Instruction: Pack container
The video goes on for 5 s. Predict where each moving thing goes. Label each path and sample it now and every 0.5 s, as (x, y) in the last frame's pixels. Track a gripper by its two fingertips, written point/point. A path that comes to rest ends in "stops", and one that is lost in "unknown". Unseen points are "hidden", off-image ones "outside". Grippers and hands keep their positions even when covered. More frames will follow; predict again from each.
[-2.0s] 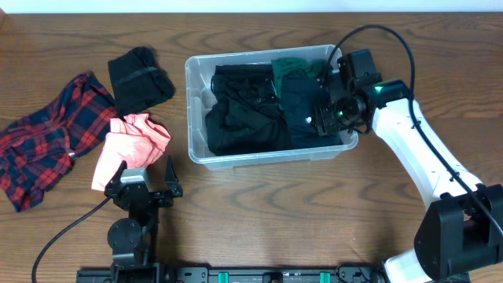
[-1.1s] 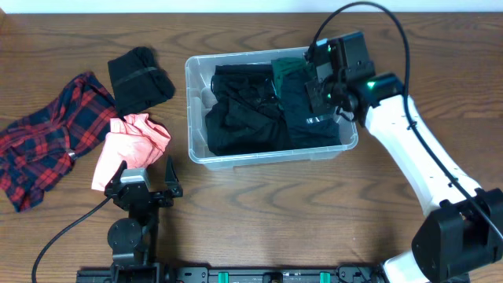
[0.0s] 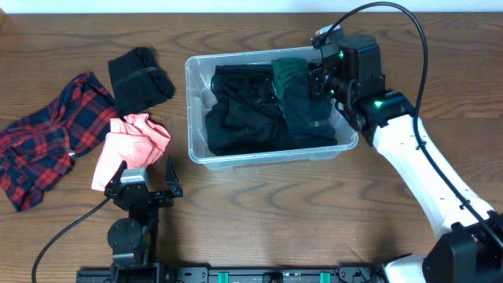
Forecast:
robot's left gripper: (126, 162)/(168, 157) (126, 162)/(168, 157) (126, 162)/(168, 157) (126, 162)/(168, 157) (126, 162)/(168, 157) (121, 158)/(164, 153) (83, 109)/(135, 102) (91, 63)/(137, 59) (116, 80)/(153, 68) (128, 78)/(162, 66) (133, 89)/(164, 79)
robot's right gripper: (310, 66)/(310, 66) (289, 92)/(289, 92) (311, 64)/(314, 63) (447, 76)/(496, 90) (452, 84)/(500, 100) stops

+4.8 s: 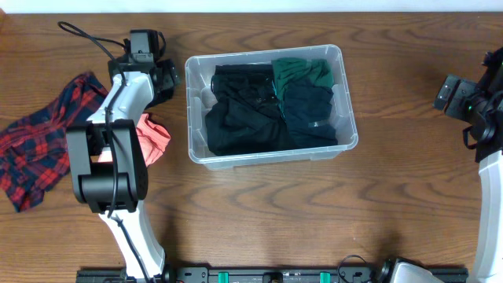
small black folded garment: (140, 79) (140, 79) (140, 79) (140, 79) (140, 79) (136, 75) (128, 66) (136, 63) (175, 74) (210, 86) (221, 92)
robot's left gripper: (133, 85)/(166, 75) (134, 89)/(161, 80) (135, 90)/(161, 81) (137, 90)/(156, 84) (134, 92)/(164, 84) (136, 92)/(158, 87) (142, 89)/(144, 89) (125, 53)/(128, 52) (189, 77)/(192, 76) (217, 86)/(219, 86) (223, 99)/(225, 99)

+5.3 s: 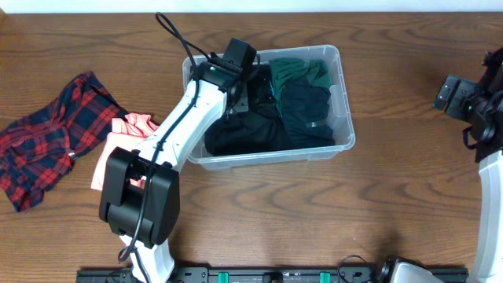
pink garment: (130, 149) (130, 149) (130, 149) (130, 149) (130, 149) (130, 149) (130, 149) (130, 152) (130, 155) (128, 156) (132, 132)
robot's left gripper: (223, 105)/(225, 105) (213, 99)/(237, 99) (219, 64)/(221, 64) (217, 83)/(219, 83) (198, 59)/(201, 59) (98, 110)/(118, 100) (109, 144)/(139, 127) (121, 144)/(148, 128) (127, 152)/(153, 136) (131, 151)/(142, 145) (132, 141)/(134, 140)

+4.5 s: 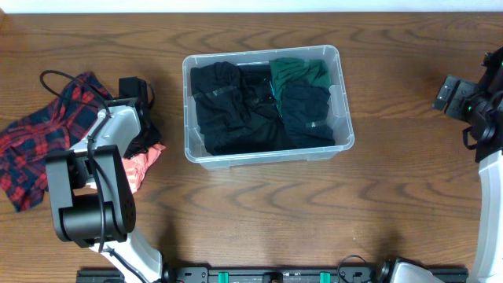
pink garment: (128, 156) (132, 132) (152, 111) (222, 110) (240, 131) (248, 132) stops
robot's left gripper: (131, 151)/(142, 145) (132, 141)/(134, 140) (153, 102)/(156, 101) (223, 103)/(227, 102) (253, 130)/(256, 130) (243, 130)/(272, 138) (238, 101)/(250, 102) (248, 139)/(251, 139) (249, 123)/(253, 123) (255, 131)/(258, 131) (261, 143)/(264, 143)

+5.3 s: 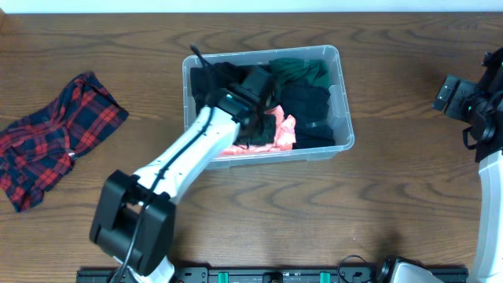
red and navy plaid shirt: (53, 139) (53, 139) (53, 139) (53, 139) (53, 139) (53, 139) (55, 136) (59, 131) (63, 126) (130, 108) (198, 90)
robot's left gripper: (259, 133)/(262, 133) (142, 85)/(145, 84) (60, 103)/(67, 93) (58, 165)/(55, 128) (71, 165)/(52, 133) (72, 174)/(51, 145) (67, 169)/(58, 155) (57, 164)/(57, 162) (43, 129)/(42, 127) (41, 37)/(42, 35) (178, 27)/(179, 29)

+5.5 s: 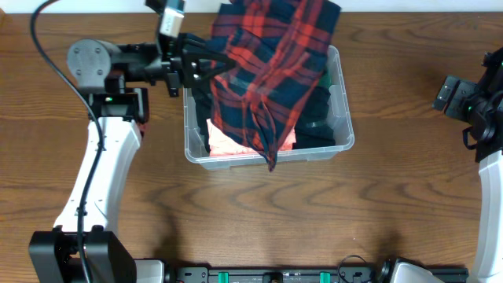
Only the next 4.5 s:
red and navy plaid shirt: (266, 72) (297, 83) (270, 47) (263, 46) (257, 49) (263, 74) (264, 84) (272, 92) (269, 100) (269, 100)
robot's left gripper: (234, 56)/(234, 58) (261, 66)/(261, 68) (243, 21)/(244, 20) (258, 26)/(260, 25) (240, 34)/(241, 32) (245, 61)/(246, 59) (242, 98)/(243, 96) (257, 88)/(258, 86) (246, 111)/(260, 92) (235, 105)/(262, 97)

